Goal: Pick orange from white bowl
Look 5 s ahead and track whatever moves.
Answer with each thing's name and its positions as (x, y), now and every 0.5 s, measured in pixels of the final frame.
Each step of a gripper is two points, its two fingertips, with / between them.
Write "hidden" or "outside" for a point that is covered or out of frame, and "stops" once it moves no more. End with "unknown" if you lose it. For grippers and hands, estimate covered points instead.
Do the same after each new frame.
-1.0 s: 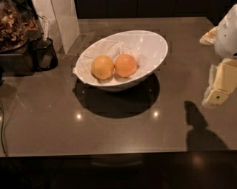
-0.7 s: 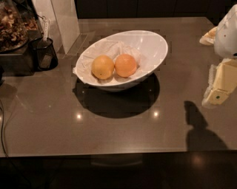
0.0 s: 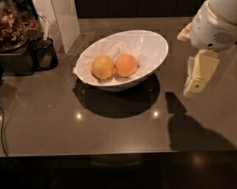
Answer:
robot gripper: (189, 95)/(179, 38) (174, 88)/(164, 35) (168, 81)/(158, 30) (154, 68)/(141, 19) (138, 60)/(123, 14) (132, 67)/(117, 25) (130, 71)/(114, 31) (128, 72)/(117, 39) (125, 69)/(119, 48) (127, 73)/(118, 43) (128, 76)/(118, 44)

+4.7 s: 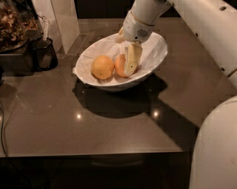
deep orange fruit: (126, 65) (126, 65) (126, 65) (126, 65) (126, 65) (126, 65) (127, 62) (129, 58) (131, 54) (136, 48) (143, 50)
yellowish orange fruit: (103, 67) (103, 67) (103, 67) (103, 67) (103, 67) (103, 67) (104, 67) (105, 67) (107, 66) (112, 67) (114, 68)
robot gripper: (128, 75)/(118, 41) (128, 76)/(119, 45) (128, 78)/(120, 49) (128, 79)/(120, 52) (126, 79)/(120, 54) (125, 80)/(120, 56) (125, 77)/(121, 53) (127, 73)/(122, 48) (128, 69)/(124, 43) (131, 66)/(127, 35) (137, 69)/(132, 36)

